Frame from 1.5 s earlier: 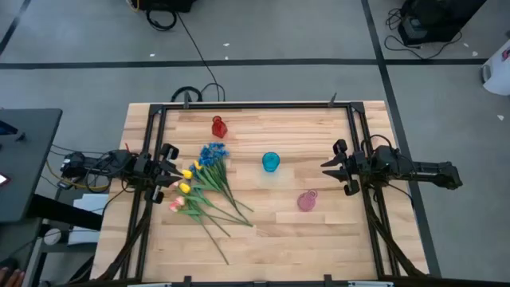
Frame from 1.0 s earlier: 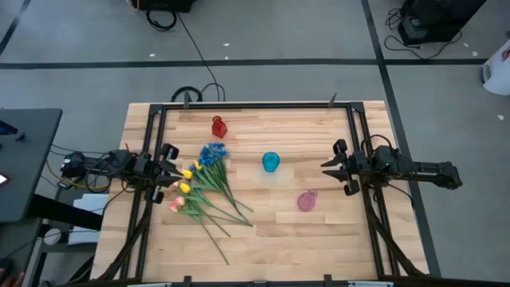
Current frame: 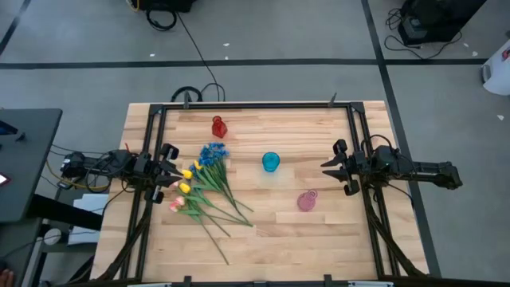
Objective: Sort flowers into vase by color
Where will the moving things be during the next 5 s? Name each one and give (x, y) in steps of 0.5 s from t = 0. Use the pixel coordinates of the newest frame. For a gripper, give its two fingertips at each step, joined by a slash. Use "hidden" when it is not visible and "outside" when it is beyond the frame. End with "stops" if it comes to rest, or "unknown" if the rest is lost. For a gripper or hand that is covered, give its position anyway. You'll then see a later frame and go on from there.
robot's left gripper: (182, 176)/(181, 179) (182, 176)/(181, 179) (182, 176)/(181, 179) (182, 176)/(181, 179) (182, 176)/(181, 179) (182, 176)/(181, 179) (182, 176)/(181, 179) (182, 176)/(181, 179) (182, 176)/(181, 179) (182, 176)/(181, 179) (165, 168)/(164, 171)
robot's right gripper: (322, 171)/(321, 165) (322, 171)/(321, 165) (322, 171)/(321, 165) (322, 171)/(321, 165) (322, 171)/(321, 165) (322, 171)/(321, 165) (322, 171)/(321, 165) (322, 171)/(321, 165) (322, 171)/(321, 165) (322, 171)/(321, 165) (348, 160)/(346, 153)

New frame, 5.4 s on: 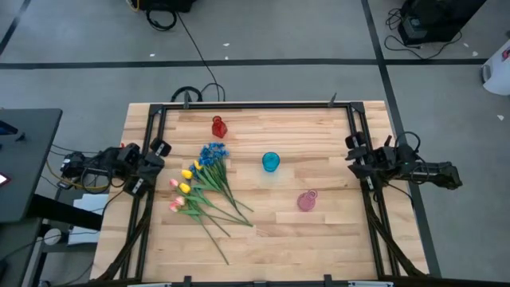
pink tulip: (198, 218) (198, 218) (198, 218) (198, 218) (198, 218) (198, 218) (198, 218) (198, 218) (198, 218) (198, 224) (199, 229)
robot's left gripper: (163, 166)/(161, 169) (171, 162)/(170, 165) (174, 156)/(173, 159) (185, 153)/(184, 158) (196, 155)/(196, 164) stops
robot's right gripper: (348, 165)/(346, 158) (338, 154)/(337, 147) (316, 149)/(316, 143) (279, 158)/(279, 151) (255, 166)/(255, 158) (236, 193)/(236, 182) (228, 201)/(229, 191) (225, 199)/(226, 190) (226, 197)/(227, 192) (227, 189)/(227, 188) (228, 186)/(229, 181)

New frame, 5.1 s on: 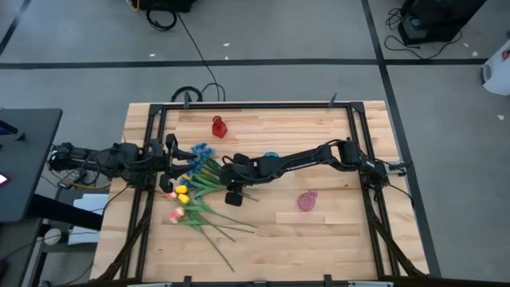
blue flower sprig: (216, 167) (216, 167) (216, 165) (216, 162) (221, 159) (222, 159) (222, 159) (222, 159) (222, 158) (222, 144) (224, 131)
blue flower sprig: (210, 177) (210, 177) (210, 176) (212, 173) (220, 166) (221, 166) (221, 166) (221, 166) (221, 165) (218, 152) (216, 149)
yellow tulip: (210, 189) (210, 189) (212, 188) (217, 183) (231, 178) (233, 177) (233, 177) (233, 177) (234, 176) (236, 166) (233, 167)
yellow tulip: (217, 186) (217, 186) (217, 184) (221, 176) (237, 172) (241, 170) (241, 170) (241, 170) (241, 169) (241, 162) (240, 163)
robot's right gripper: (225, 186)/(226, 180) (223, 188)/(224, 182) (227, 186)/(228, 182) (230, 177)/(231, 176) (233, 154)/(233, 154) (233, 162)/(234, 157) (244, 161)/(246, 152) (243, 157)/(244, 148) (245, 154)/(245, 150) (244, 138)/(244, 138) (239, 131)/(238, 129)

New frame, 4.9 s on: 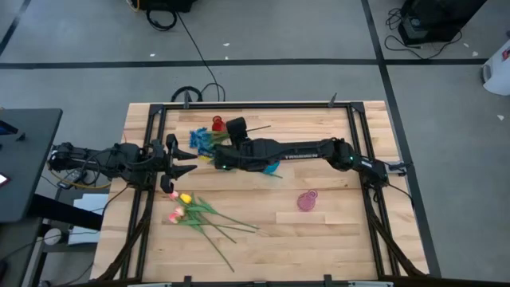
blue flower sprig: (222, 136) (228, 115) (218, 117) (215, 133) (233, 142) (246, 142) (252, 139) (254, 139) (261, 141) stops
yellow tulip: (233, 164) (233, 176) stops
robot's left gripper: (198, 157)/(197, 166) (198, 158)/(197, 168) (200, 159)/(199, 168) (208, 164)/(208, 173) (216, 162)/(216, 171) (225, 159)/(227, 167) (230, 152)/(233, 160) (233, 153)/(235, 161) stops
robot's right gripper: (237, 133)/(236, 131) (251, 110)/(250, 108) (244, 121)/(244, 119) (236, 138)/(236, 136) (249, 146)/(249, 145) (259, 146)/(260, 144) (261, 144)/(262, 142) (261, 146)/(261, 144) (268, 148)/(268, 146) (268, 152)/(270, 147) (272, 157)/(275, 149)

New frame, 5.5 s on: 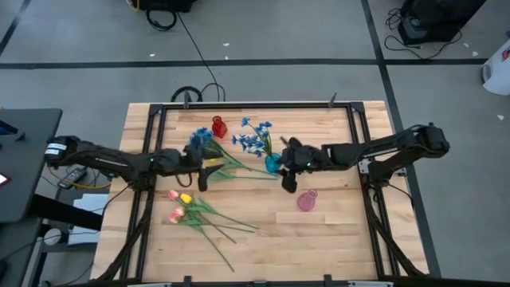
yellow tulip: (233, 176) (233, 176) (233, 176) (233, 176) (233, 176) (233, 177) (233, 181) (230, 185) (228, 187) (233, 183) (257, 173)
robot's left gripper: (224, 158)/(225, 166) (220, 168)/(221, 177) (222, 176)/(222, 184) (222, 181)/(222, 190) (222, 182)/(221, 192) (222, 182)/(222, 191) (222, 182)/(222, 191) (217, 184)/(215, 194) (214, 183)/(212, 193) stops
robot's right gripper: (272, 172)/(274, 164) (259, 189)/(260, 179) (244, 195)/(245, 186) (231, 196)/(233, 187) (234, 184)/(237, 176) (237, 181)/(239, 174) (239, 179)/(240, 178) (235, 187)/(235, 187) (236, 193)/(236, 193) (248, 188)/(248, 188) (271, 176)/(272, 175)

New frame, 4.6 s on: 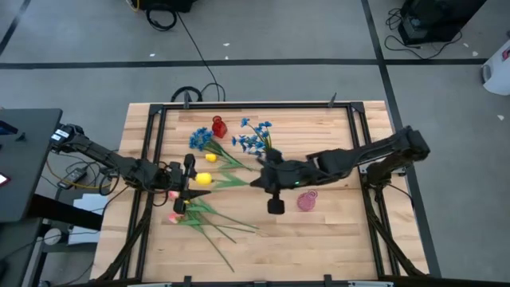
yellow tulip: (233, 182) (263, 171) (282, 172) (294, 181) (312, 182) (313, 185) (309, 189) stops
robot's left gripper: (213, 182)/(211, 192) (213, 183)/(211, 193) (213, 177)/(212, 188) (213, 172)/(213, 182) stops
robot's right gripper: (252, 185)/(252, 184) (277, 176)/(277, 175) (295, 180)/(295, 179) (299, 188)/(299, 188) (314, 186)/(314, 185) (314, 188)/(314, 187) (314, 191)/(313, 185) (314, 188)/(312, 178) (322, 167)/(322, 157) (291, 142)/(294, 133) (271, 161)/(273, 152)

